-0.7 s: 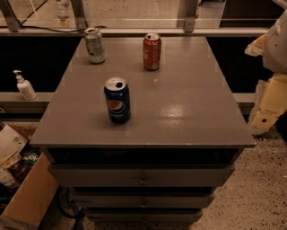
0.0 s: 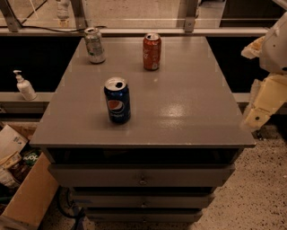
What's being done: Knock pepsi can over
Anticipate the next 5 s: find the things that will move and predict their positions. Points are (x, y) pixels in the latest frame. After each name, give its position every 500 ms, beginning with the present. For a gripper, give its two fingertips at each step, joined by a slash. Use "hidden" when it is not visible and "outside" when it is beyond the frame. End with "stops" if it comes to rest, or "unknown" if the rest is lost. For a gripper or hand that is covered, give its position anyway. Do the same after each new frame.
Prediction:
robot gripper: (245, 127)/(243, 53) (228, 126)/(231, 58) (211, 125)/(219, 63) (193, 125)/(205, 67) (174, 127)/(189, 71) (152, 129)/(170, 74) (131, 128)/(150, 74) (118, 127)/(138, 74) (114, 129)/(137, 73) (109, 126)/(135, 72) (104, 115)/(133, 67)

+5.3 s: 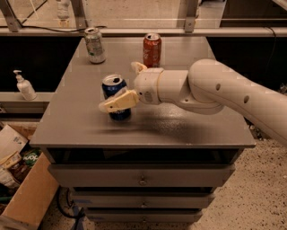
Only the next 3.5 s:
blue Pepsi can: (117, 97) (117, 95) (117, 94) (113, 89) (111, 82) stops
robot gripper: (101, 107)/(133, 64) (100, 92)/(136, 55) (96, 80)/(138, 46) (91, 80)/(135, 45) (90, 82)/(134, 45) (98, 90)/(140, 51) (110, 98)/(150, 58) (119, 104)/(159, 62)

